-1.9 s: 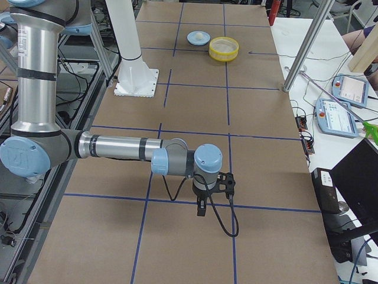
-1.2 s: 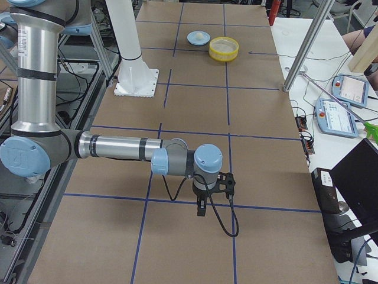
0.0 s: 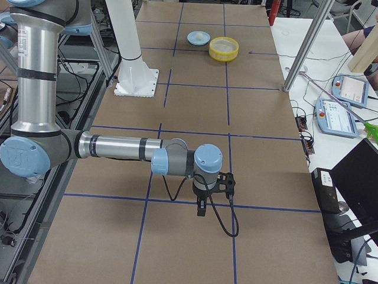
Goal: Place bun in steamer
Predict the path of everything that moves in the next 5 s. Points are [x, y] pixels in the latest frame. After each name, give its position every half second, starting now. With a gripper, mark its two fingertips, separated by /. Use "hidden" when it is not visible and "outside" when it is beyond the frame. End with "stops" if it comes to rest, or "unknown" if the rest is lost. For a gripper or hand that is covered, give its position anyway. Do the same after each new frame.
white bun: [199, 36] [199, 36] [199, 36] [199, 36] [199, 36] [199, 36] [198, 36] [198, 36] [206, 36] [215, 37] [222, 38]
robot's left gripper: [215, 7]/[213, 12] [207, 24]/[205, 28] [203, 32]/[201, 37] [201, 35]/[198, 40] [199, 36]/[196, 41] [198, 37]/[196, 41] [198, 38]/[196, 41] [198, 38]/[196, 41] [203, 33]/[202, 35] [214, 35]/[214, 36] [221, 42]/[222, 44]

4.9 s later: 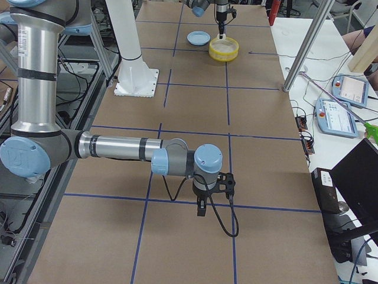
white bun: [221, 37] [222, 43] [223, 47] stops
robot's left gripper: [220, 40]/[220, 42] [222, 46]/[223, 48] [220, 49]/[221, 51] [220, 49]/[221, 52] [224, 39]/[225, 45] [224, 17]/[224, 22] outside/[216, 3] outside outside outside outside

